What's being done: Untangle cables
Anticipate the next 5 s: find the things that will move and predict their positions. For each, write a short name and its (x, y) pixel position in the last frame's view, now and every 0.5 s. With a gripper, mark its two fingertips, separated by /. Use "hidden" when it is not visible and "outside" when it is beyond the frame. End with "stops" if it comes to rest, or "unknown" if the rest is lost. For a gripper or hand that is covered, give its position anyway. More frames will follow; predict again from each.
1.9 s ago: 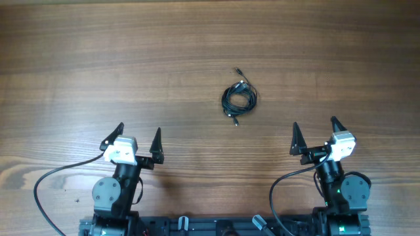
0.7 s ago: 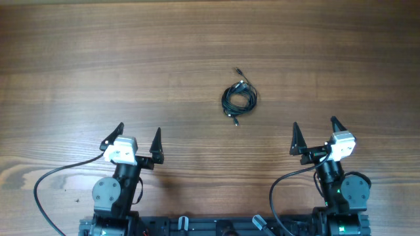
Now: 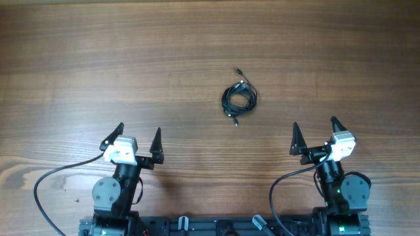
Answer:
tangled black cables: (240, 98) (240, 98) (240, 98) (240, 98) (240, 98) (240, 98) (240, 98) (240, 98) (242, 103) (241, 111) (248, 114)
robot's left gripper: (124, 124)/(158, 129) (129, 124)/(162, 130) (128, 125)/(161, 128) (125, 112)/(160, 110) (135, 103)/(167, 100) (164, 91)/(189, 87) (199, 92)/(224, 88) (217, 101)/(242, 97) (224, 107)/(236, 106) (225, 112)/(226, 112) (233, 106)/(233, 106)
robot's right gripper: (296, 123)/(331, 118) (296, 123)/(331, 118) (293, 125)/(326, 122) (294, 115)/(327, 116) (294, 111)/(327, 114) (294, 110)/(327, 114) (294, 110)/(327, 114) (293, 111)/(325, 116) (293, 111)/(325, 116) (290, 111)/(322, 115) (278, 112)/(306, 116)

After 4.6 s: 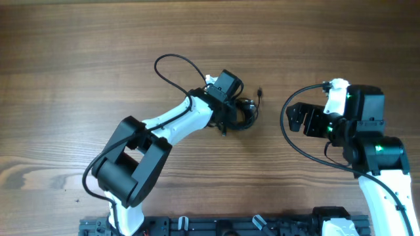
tangled black cables: (241, 113) (250, 114) (259, 115) (267, 116) (269, 116) (270, 121) (265, 118) (258, 126) (253, 135) (257, 140) (257, 140)
robot's left gripper: (224, 113)/(225, 113) (236, 107)/(236, 107) (247, 110)/(247, 110) (251, 110)/(252, 110) (257, 104)/(258, 104) (227, 110)/(238, 109) (226, 110)/(236, 109) (223, 113)/(233, 112) (221, 113)/(233, 112) (223, 119)/(233, 119) (228, 133)/(237, 132)
robot's right gripper: (288, 110)/(319, 114) (276, 112)/(304, 117) (272, 114)/(291, 118) (278, 118)/(279, 118) (280, 118)/(281, 119) (283, 120)/(284, 121) (275, 116)/(276, 117) (268, 119)/(269, 119) (264, 131)/(272, 133) (269, 130)/(280, 133) (264, 132)/(276, 134)

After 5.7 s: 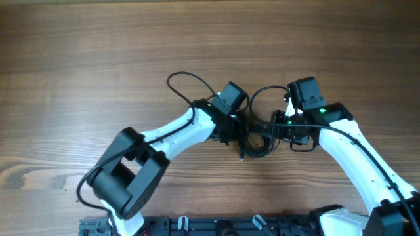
tangled black cables: (257, 140) (257, 140) (250, 122) (244, 116) (242, 116) (238, 117) (222, 125) (227, 122) (238, 119) (246, 123) (248, 126)
robot's left gripper: (238, 136)/(248, 135) (242, 137)/(243, 137) (234, 111)/(235, 111) (228, 116)/(228, 116) (223, 114)/(223, 114) (226, 112)/(226, 113) (196, 117)/(196, 117) (198, 112)/(198, 112) (222, 108)/(223, 108) (236, 113)/(236, 113) (236, 118)/(236, 118)
robot's right gripper: (268, 129)/(281, 133) (267, 130)/(283, 134) (264, 127)/(280, 131) (258, 122)/(274, 126) (253, 128)/(268, 132) (259, 127)/(260, 127) (291, 135)/(291, 135) (292, 123)/(300, 126) (249, 117)/(259, 116) (247, 117)/(257, 117) (280, 126)/(285, 128)

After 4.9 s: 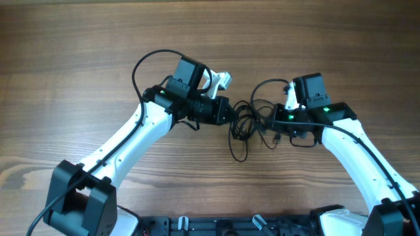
tangled black cables: (248, 125) (247, 126) (246, 125) (244, 123) (242, 127) (223, 125) (219, 124) (214, 128) (218, 137) (219, 140) (220, 141)
robot's left gripper: (237, 117)/(237, 117) (224, 116)/(224, 116) (224, 116)/(224, 116) (236, 112)/(236, 112) (236, 112)/(236, 112) (199, 113)/(199, 113) (205, 111)/(205, 111) (205, 114)/(216, 115) (192, 116)/(205, 117) (202, 126)/(214, 128) (206, 134)/(220, 138)
robot's right gripper: (267, 122)/(275, 124) (281, 121)/(300, 130) (252, 110)/(272, 112) (245, 112)/(256, 108) (251, 115)/(252, 115) (282, 123)/(282, 123) (263, 114)/(281, 118) (256, 115)/(274, 117) stops

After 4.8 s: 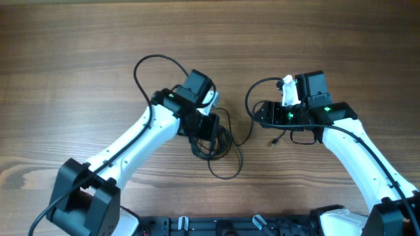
tangled black cables: (220, 141) (220, 141) (220, 141) (220, 141) (219, 147) (220, 138) (228, 137) (234, 136) (241, 135) (243, 134) (243, 129)
robot's left gripper: (205, 132)/(218, 135) (212, 142)/(225, 147) (214, 148)/(226, 153) (214, 148)/(225, 153) (220, 155)/(220, 155) (224, 139)/(224, 139) (238, 133)/(238, 133) (237, 138)/(237, 138) (240, 135)/(240, 135) (244, 135)/(244, 135) (219, 117)/(219, 117)
robot's right gripper: (256, 116)/(273, 118) (256, 117)/(274, 118) (257, 117)/(275, 119) (257, 117)/(275, 119) (257, 118)/(275, 119) (252, 119)/(270, 121) (240, 118)/(255, 119) (238, 116)/(251, 117) (239, 117)/(252, 118) (246, 117)/(248, 118) (263, 125)/(264, 125)

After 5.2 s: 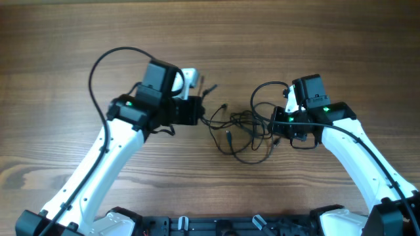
tangled black cables: (243, 125) (213, 116) (212, 97) (208, 86) (204, 91) (196, 107) (201, 107) stops
robot's left gripper: (203, 110)/(203, 110) (179, 101)/(179, 101) (187, 57)/(187, 57) (186, 40)/(186, 40) (184, 51)/(184, 51) (179, 82)/(179, 82) (199, 74)/(202, 73) (163, 82)/(193, 76) (147, 96)/(171, 88) (149, 97)/(163, 92) (160, 104)/(160, 104)
robot's right gripper: (270, 127)/(271, 127) (273, 125)/(281, 128) (272, 124)/(282, 127) (241, 111)/(252, 110) (233, 111)/(246, 107) (265, 123)/(285, 125) (272, 125)/(293, 128) stops

